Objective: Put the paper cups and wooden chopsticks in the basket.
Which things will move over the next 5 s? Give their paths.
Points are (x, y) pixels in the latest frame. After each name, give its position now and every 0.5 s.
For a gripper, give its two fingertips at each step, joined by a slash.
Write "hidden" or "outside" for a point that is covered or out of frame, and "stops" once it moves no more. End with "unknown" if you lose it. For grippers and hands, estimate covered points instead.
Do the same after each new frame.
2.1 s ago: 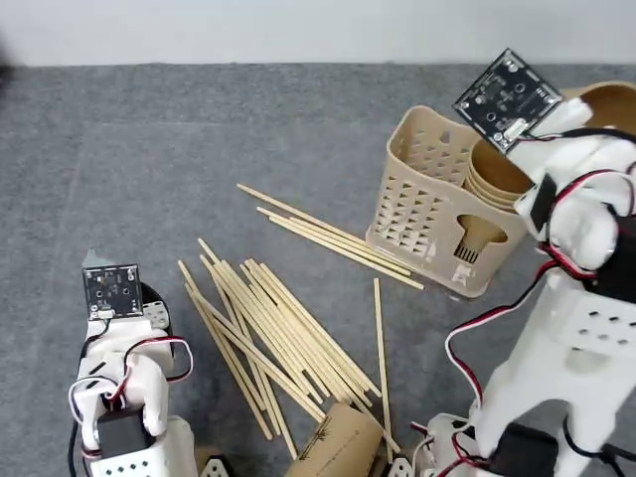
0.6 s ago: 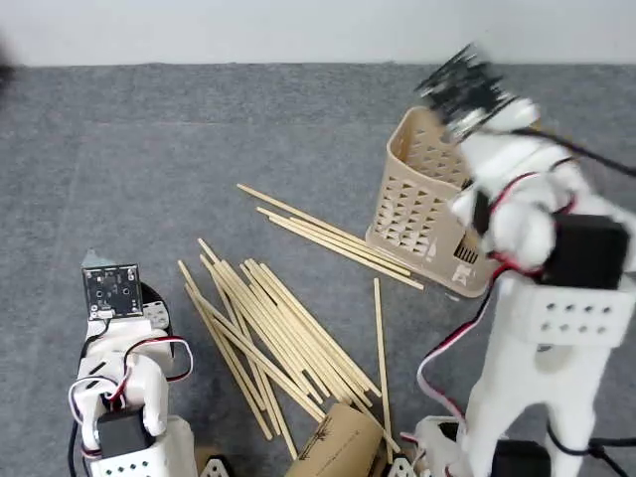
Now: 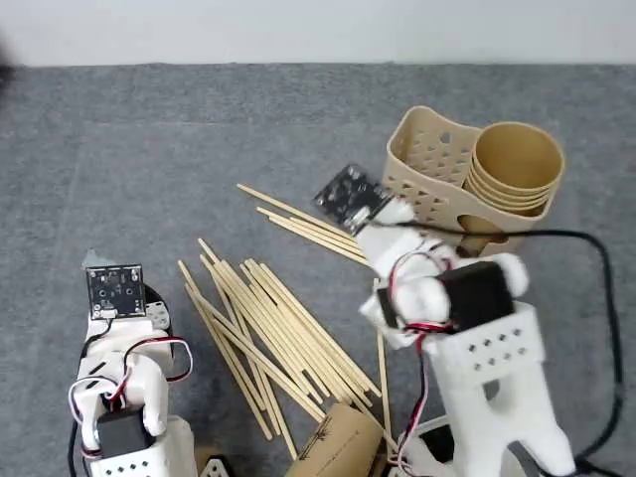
brown paper cup: (513, 169) (513, 169) (513, 169) (513, 169) (510, 174) (505, 181) stops
brown paper cup: (334, 451) (334, 451) (334, 451) (334, 451) (328, 450) stops
wooden chopstick: (314, 221) (314, 221) (314, 221) (312, 225) (303, 247) (290, 279) stops
wooden chopstick: (334, 241) (334, 241) (334, 241) (333, 244) (326, 265) (318, 289) stops
wooden chopstick: (346, 252) (346, 252) (346, 252) (345, 254) (336, 276) (329, 311) (333, 315) stops
wooden chopstick: (366, 249) (366, 249) hidden hidden (362, 254) hidden hidden (344, 319) stops
wooden chopstick: (383, 370) (383, 370) (383, 370) (383, 370) (369, 378) (350, 392) stops
left gripper: (129, 286)/(141, 285) (129, 286)/(141, 285) (129, 286)/(141, 285) (129, 286)/(141, 285) (129, 286)/(141, 285) (129, 286)/(141, 285) (144, 286)/(156, 286) (172, 292)/(180, 291) (235, 322)/(228, 312) (248, 330)/(242, 319) (266, 345)/(261, 329)
right gripper: (386, 280)/(407, 266) (336, 270)/(358, 254) (315, 254)/(339, 237) (304, 245)/(326, 229) (301, 262)/(314, 250) (288, 282)/(301, 272) (300, 278)/(316, 266) (327, 276)/(346, 263) (399, 272)/(419, 265) (444, 295)/(464, 293) (492, 303)/(512, 306)

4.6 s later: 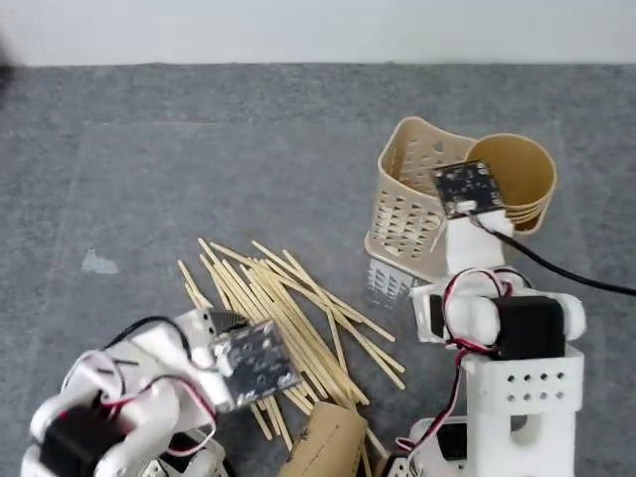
brown paper cup: (324, 450) (324, 450) (325, 450) (328, 451) (331, 452) (326, 452) (290, 449) (280, 447) (279, 446) (317, 440) (326, 444)
wooden chopstick: (262, 375) (262, 375) (262, 375) (262, 377) (262, 380) (256, 392) (223, 446) (219, 453) (219, 453) (228, 439) (229, 439)
left gripper: (250, 332)/(244, 320) (269, 348)/(265, 332) (304, 379)/(301, 349) (308, 388)/(306, 356) (313, 396)/(312, 362) (311, 395)/(311, 363) (288, 355)/(285, 339) (281, 348)/(279, 325) (288, 386)/(293, 355) (289, 372)/(290, 354) (270, 347)/(268, 332)
right gripper: (453, 300)/(473, 299) (502, 303)/(522, 308) (541, 315)/(559, 326) (554, 324)/(570, 336) (566, 333)/(581, 346) (576, 340)/(590, 354) stops

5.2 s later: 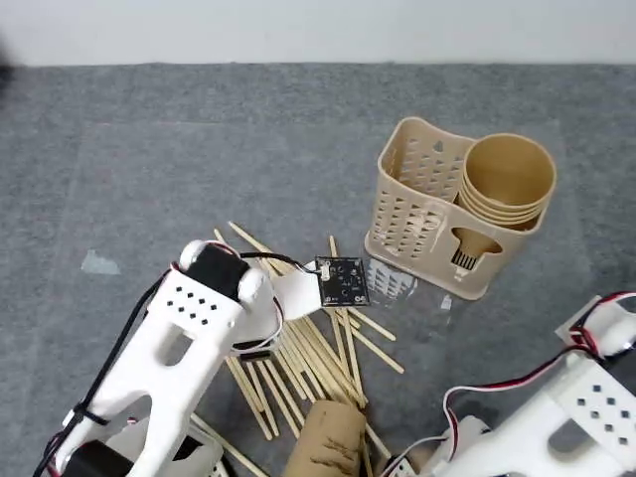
brown paper cup: (326, 447) (328, 447) (327, 447) (327, 447) (324, 450) (337, 452) (343, 453) stops
wooden chopstick: (347, 320) (347, 320) (347, 320) (347, 320) (364, 318) (383, 314) (391, 313) stops
wooden chopstick: (350, 392) (350, 392) (350, 392) (350, 392) (359, 391) (359, 391) (359, 391) (363, 390) stops
left gripper: (260, 338)/(258, 322) (292, 373)/(290, 345) (316, 412)/(315, 376) (320, 409)/(318, 384) (301, 358)/(296, 344) (293, 355)/(288, 335) (310, 379)/(303, 351) (318, 393)/(312, 371) (294, 364)/(289, 350) (249, 328)/(247, 319) (197, 300)/(201, 295)
right gripper: (576, 340)/(590, 354) (576, 340)/(590, 354) (576, 340)/(590, 354) (576, 340)/(590, 354) (576, 340)/(590, 354) (576, 340)/(590, 354) (576, 340)/(590, 354) (576, 340)/(590, 354) (576, 340)/(590, 354) (537, 348)/(552, 354) (471, 362)/(487, 354)

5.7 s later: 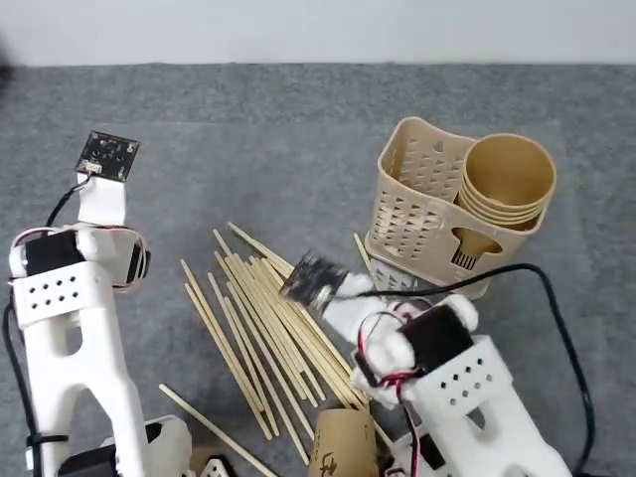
brown paper cup: (343, 453) (340, 454) (337, 455) (344, 443) (349, 434) (349, 434) (349, 434) (349, 434) (349, 434) (349, 434) (348, 419)
wooden chopstick: (294, 275) (294, 275) (294, 275) (298, 273) (306, 267) stops
wooden chopstick: (334, 316) (334, 316) (334, 316) (337, 312) (342, 307) stops
wooden chopstick: (366, 390) (366, 390) (366, 390) hidden (392, 377) stops
left gripper: (124, 260)/(136, 262) (117, 259)/(129, 261) (110, 257)/(122, 259) stops
right gripper: (380, 382)/(397, 354) (359, 400)/(372, 369) (338, 418)/(346, 384) (338, 394)/(344, 370) (341, 346)/(349, 330) (342, 317)/(351, 300) (357, 334)/(368, 314) (366, 388)/(376, 363) (365, 413)/(375, 386) (363, 412)/(373, 387) (363, 399)/(373, 377)

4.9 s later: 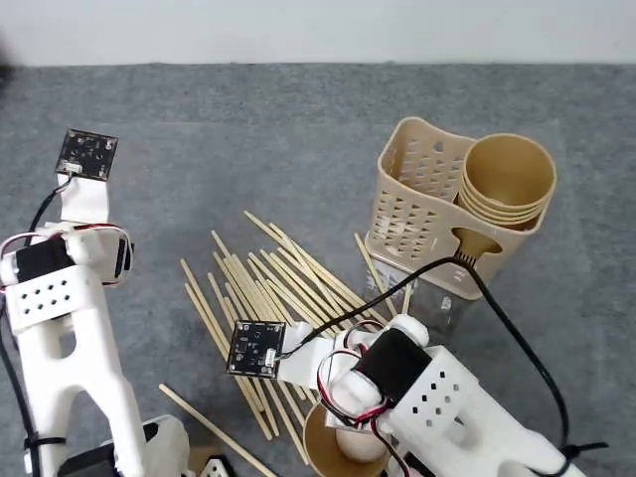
brown paper cup: (349, 434) (345, 357) (341, 279) (381, 193) (449, 100) (491, 151) (518, 186) (519, 181) (513, 170) (509, 163) (509, 162)
right gripper: (362, 411)/(372, 388) (367, 351)/(377, 334) (373, 290)/(382, 280) (417, 215)/(426, 209) (486, 129)/(496, 126) (528, 160)/(538, 157) (557, 186)/(566, 182) (556, 178)/(566, 176) (549, 165)/(559, 164) (545, 158)/(557, 158) (545, 159)/(561, 162)

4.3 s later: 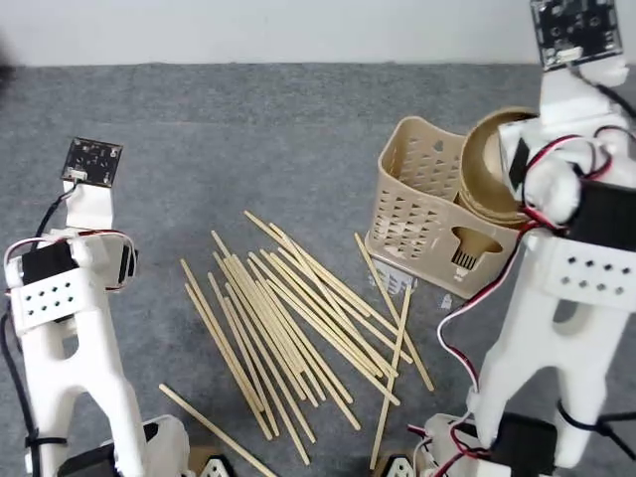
wooden chopstick: (309, 264) (309, 264) (309, 264) (309, 264) (309, 264) (309, 264) hidden hidden (286, 279) (277, 258) (258, 207)
wooden chopstick: (394, 312) (394, 312) (394, 312) (394, 312) (394, 312) (394, 312) hidden (389, 308) (378, 306) stops
wooden chopstick: (392, 377) (392, 377) (392, 377) (392, 377) (392, 377) (392, 377) (392, 377) (392, 377) (423, 400) (434, 412) (434, 412)
left gripper: (113, 263)/(125, 265) (113, 263)/(125, 265) (113, 263)/(125, 265) (113, 263)/(125, 265) (110, 266)/(122, 265) (107, 280)/(119, 277) (117, 287)/(129, 284) stops
right gripper: (545, 157)/(555, 157) (545, 159)/(559, 160) (545, 160)/(564, 164) (527, 163)/(554, 165) (424, 200)/(449, 192) (320, 266)/(343, 251) (303, 292)/(326, 275) (295, 298)/(315, 282) (296, 294)/(305, 285) (292, 278)/(299, 271) (284, 238)/(291, 232)

